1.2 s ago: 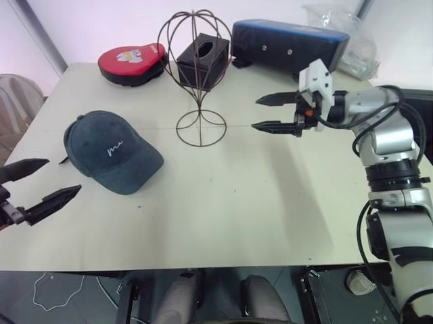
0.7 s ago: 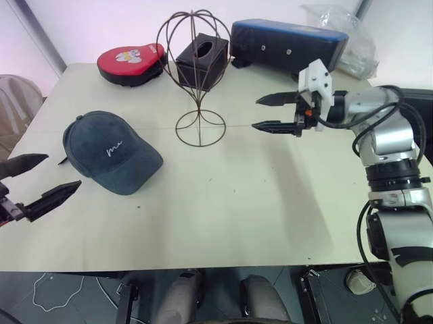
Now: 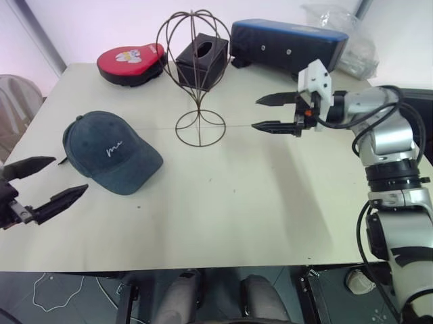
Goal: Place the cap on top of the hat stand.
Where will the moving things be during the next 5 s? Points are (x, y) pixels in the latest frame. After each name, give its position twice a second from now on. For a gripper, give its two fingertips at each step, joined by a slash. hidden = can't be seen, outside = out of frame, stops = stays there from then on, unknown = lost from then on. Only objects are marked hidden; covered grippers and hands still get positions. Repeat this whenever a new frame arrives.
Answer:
left gripper: (56, 159)/(89, 185) (91, 174)/(122, 199) (111, 178)/(136, 201) (127, 177)/(146, 199) (129, 172)/(147, 194) (118, 173)/(138, 195) (117, 173)/(137, 194) (116, 172)/(137, 192) (118, 172)/(140, 191) (124, 167)/(144, 186) (122, 165)/(139, 183)
right gripper: (255, 102)/(251, 126) (245, 107)/(241, 131) (242, 114)/(237, 137) (243, 115)/(238, 137) (244, 114)/(239, 136) (245, 113)/(240, 135) (246, 112)/(241, 134) (247, 111)/(242, 134) (248, 110)/(242, 133) stops

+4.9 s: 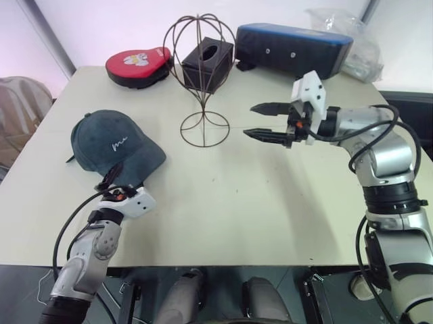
dark teal baseball cap: (112, 151) (108, 150) (108, 146) (87, 117) (80, 50) (109, 2) (174, 7) (195, 26) (194, 49) (197, 59) (196, 59)
left gripper: (122, 162)/(142, 182) (121, 173)/(132, 186) (118, 173)/(122, 178) (93, 143)/(98, 147) (82, 79)/(89, 84) (99, 26)/(105, 33) (152, 36)/(156, 43) (172, 62)/(175, 69) (174, 90)/(176, 97) (173, 108)/(178, 118) (165, 122)/(178, 139)
right gripper: (250, 109)/(243, 132) (252, 108)/(245, 130) (252, 108)/(244, 130) (252, 107)/(244, 130) (256, 88)/(248, 112) (260, 82)/(251, 106) (261, 81)/(251, 105) (261, 81)/(252, 105) (261, 81)/(252, 105) (262, 81)/(253, 105) (265, 82)/(255, 106)

